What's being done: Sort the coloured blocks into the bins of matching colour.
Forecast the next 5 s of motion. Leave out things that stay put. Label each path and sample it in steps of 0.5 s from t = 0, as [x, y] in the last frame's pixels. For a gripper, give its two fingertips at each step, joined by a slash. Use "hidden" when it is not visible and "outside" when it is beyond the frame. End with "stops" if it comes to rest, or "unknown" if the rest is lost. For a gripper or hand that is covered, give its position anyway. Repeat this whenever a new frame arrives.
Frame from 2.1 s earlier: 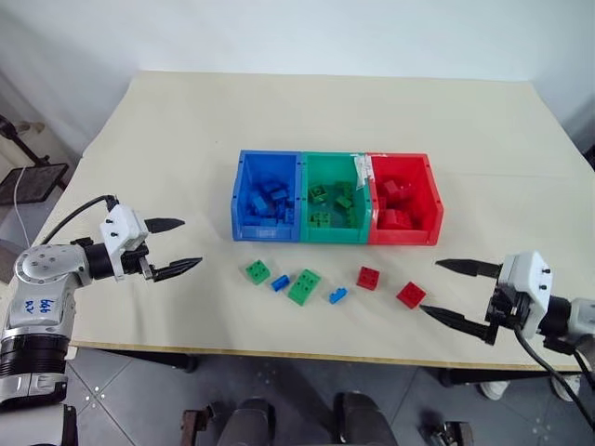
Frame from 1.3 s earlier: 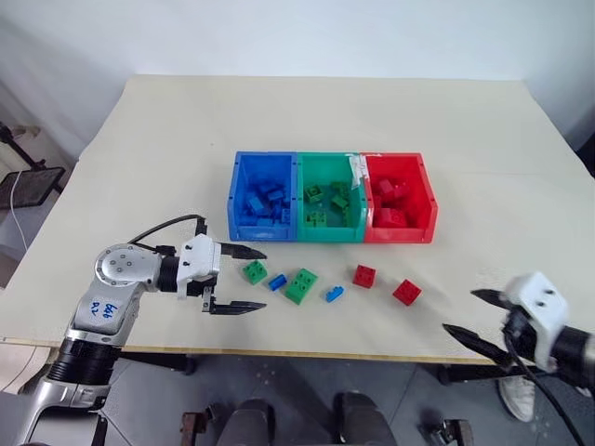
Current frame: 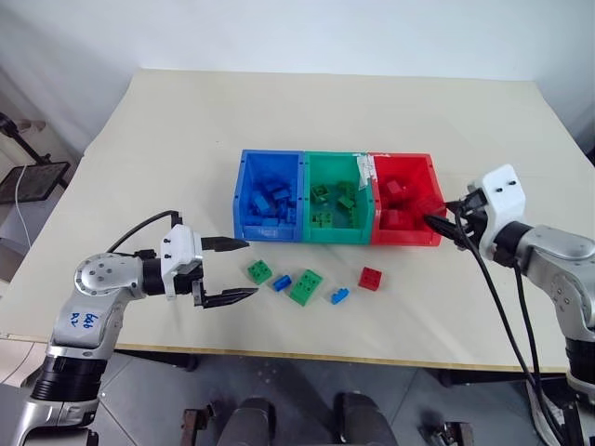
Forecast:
red square block: [429, 207] [426, 217] [413, 214] [417, 215] [417, 215] [418, 216] [419, 218] [416, 217] [420, 218] hidden hidden
red square block: [370, 279] [376, 280] [365, 277] [369, 278] [390, 221] [397, 203] [397, 204] [394, 203] [398, 204] hidden hidden
narrow light blue block: [339, 295] [345, 295] [336, 294] [338, 295] [338, 295] [338, 295] [339, 295] [336, 295] [337, 298] [304, 247] [270, 195]
left gripper: [250, 244]/[258, 290] [260, 243]/[268, 289] [267, 256]/[271, 302] [245, 251]/[253, 295] [238, 220]/[255, 265] [235, 225]/[253, 269] [253, 244]/[260, 290] [228, 254]/[237, 297] [222, 249]/[235, 292] [213, 246]/[229, 285] [204, 242]/[222, 279]
right gripper: [441, 204]/[424, 217] [461, 257]/[433, 288] [416, 274]/[403, 313] [373, 261]/[363, 290] [400, 219]/[379, 235] [424, 176]/[390, 200] [442, 272]/[426, 313] [361, 274]/[359, 312] [336, 292]/[336, 304] [319, 230]/[308, 254] [303, 168]/[281, 204]

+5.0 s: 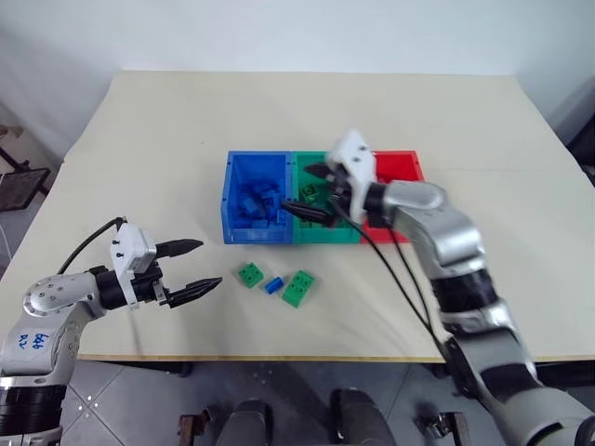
narrow light blue block: [270, 195] [274, 195] [280, 194] [287, 193] [289, 193] hidden [278, 194] [286, 193] [281, 193] [284, 193] hidden
long green block: [297, 288] [301, 287] [306, 286] [311, 284] [338, 258] [348, 212] [335, 210] [344, 212] stops
small blue block: [273, 285] [277, 284] [282, 282] [291, 282] [284, 286] [279, 287] [275, 288] [283, 286] [279, 287] [285, 286] [288, 222]
green square block: [250, 275] [254, 273] [258, 271] hidden [266, 270] [260, 271] [256, 272] [264, 270] [259, 271] hidden [253, 277]
left gripper: [204, 242]/[222, 279] [239, 249]/[255, 287] [280, 259]/[294, 296] [303, 274]/[322, 301] [327, 251]/[337, 267] [319, 207]/[334, 235] [282, 211]/[296, 251] [224, 247]/[228, 292] [288, 266]/[283, 301] [285, 280]/[285, 293] [285, 216]/[290, 229]
right gripper: [303, 168]/[281, 204] [370, 228]/[354, 269] [417, 270]/[403, 316] [401, 269]/[385, 320] [421, 276]/[395, 321] [446, 247]/[409, 287] [443, 228]/[407, 269] [398, 243]/[380, 290] [409, 274]/[393, 320] [412, 285]/[394, 334] [414, 254]/[385, 299]

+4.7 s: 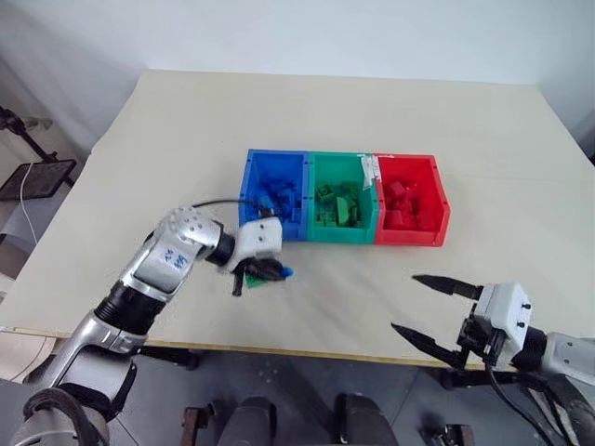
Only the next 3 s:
small blue block: [284, 272] [291, 189] [277, 199] [282, 200] [280, 200] hidden hidden
green square block: [255, 276] [252, 277] [246, 279] [252, 277] [251, 276] [316, 205] [335, 200]
left gripper: [283, 267]/[285, 278] [286, 183]/[293, 196] [213, 196]/[228, 226] [228, 243]/[235, 282] [250, 262]/[256, 288] [319, 191]/[333, 212] [324, 165]/[343, 201]
right gripper: [412, 277]/[390, 323] [415, 239]/[382, 282] [391, 251]/[374, 300] [388, 274]/[378, 324] [388, 283]/[378, 333] [437, 245]/[401, 281] [442, 252]/[402, 286]

